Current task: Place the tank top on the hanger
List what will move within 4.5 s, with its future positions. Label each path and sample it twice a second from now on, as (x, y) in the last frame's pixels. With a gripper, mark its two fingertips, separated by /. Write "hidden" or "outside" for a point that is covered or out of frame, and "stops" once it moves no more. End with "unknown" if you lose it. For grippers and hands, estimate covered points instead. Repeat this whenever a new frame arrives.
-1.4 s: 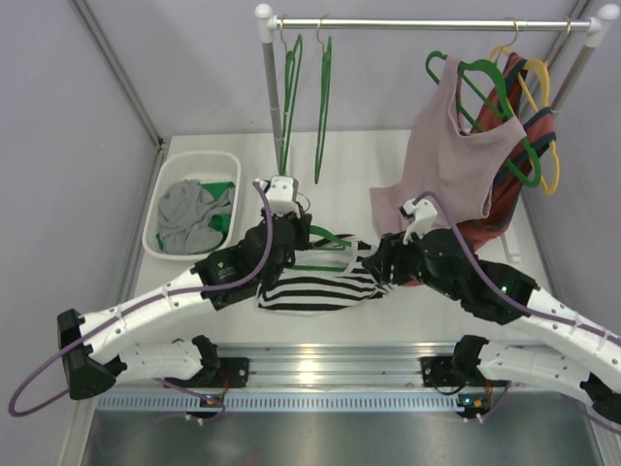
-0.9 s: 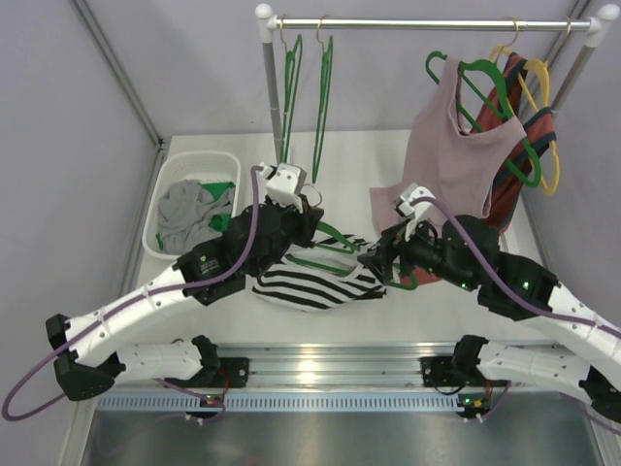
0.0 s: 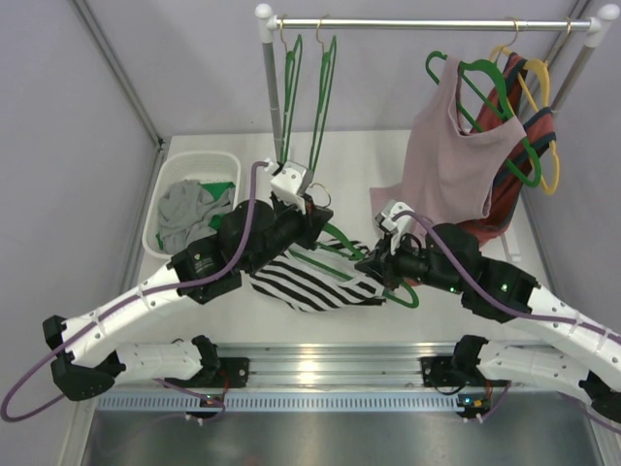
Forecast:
black-and-white striped tank top: (314, 276) (323, 274) (342, 261) (373, 215) (397, 197) (405, 186) (408, 176) (409, 175) stops
green plastic hanger: (340, 257) (360, 255) (387, 234) (414, 172) (423, 153) (430, 129) (434, 108) stops
robot's left gripper: (330, 211)/(330, 211) (321, 195)/(341, 204) (312, 179)/(335, 190) (297, 168)/(321, 179) (290, 166)/(314, 178) (294, 180)/(318, 192) (295, 181)/(319, 193) (298, 185)/(321, 197) (293, 192)/(316, 203) (289, 224)/(311, 231)
robot's right gripper: (356, 263)/(357, 262) (374, 261)/(375, 259) (397, 264)/(399, 263) (438, 183)/(440, 183) (426, 169)/(428, 169) (439, 145)/(441, 144) (442, 115)/(444, 115) (435, 120)/(456, 121) (443, 150)/(483, 150) (428, 232)/(462, 231)

